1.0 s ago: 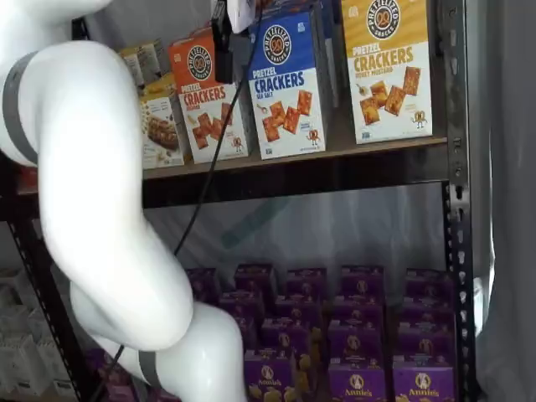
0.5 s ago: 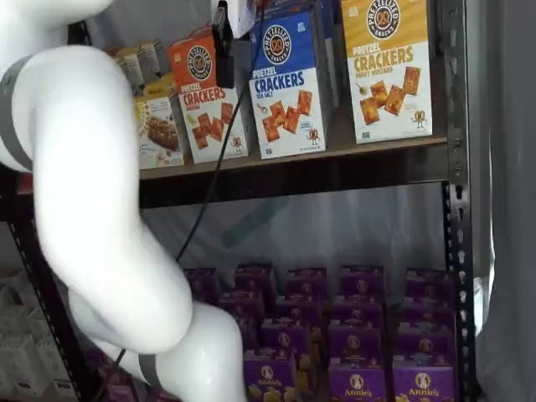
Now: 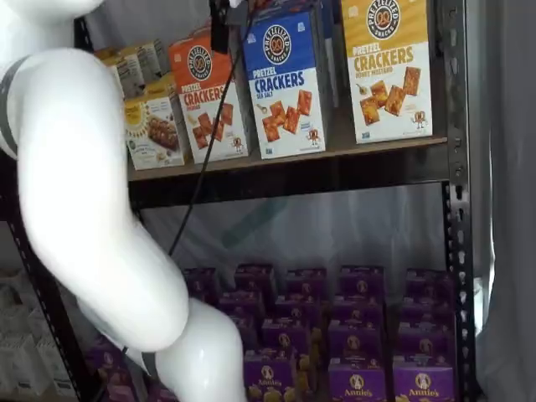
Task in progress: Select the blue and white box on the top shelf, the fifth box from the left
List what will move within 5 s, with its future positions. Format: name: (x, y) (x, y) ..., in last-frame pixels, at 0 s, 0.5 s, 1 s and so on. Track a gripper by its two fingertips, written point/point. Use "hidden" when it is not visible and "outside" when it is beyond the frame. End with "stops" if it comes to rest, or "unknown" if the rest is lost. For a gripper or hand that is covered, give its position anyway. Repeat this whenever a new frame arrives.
blue and white pretzel crackers box: (286, 82) (286, 82) (286, 82) (286, 82) (285, 83) (284, 84) (283, 85) (281, 85) (274, 86) (266, 91) (263, 106)
robot gripper: (219, 52)/(234, 50) (229, 27)/(243, 29) (248, 31)/(261, 32) (261, 43)/(272, 43) (264, 48)/(273, 46) (267, 53)/(274, 49) (269, 57)/(275, 52) (268, 58)/(274, 53) (261, 57)/(268, 52) (251, 59)/(258, 54) (245, 73)/(253, 67)

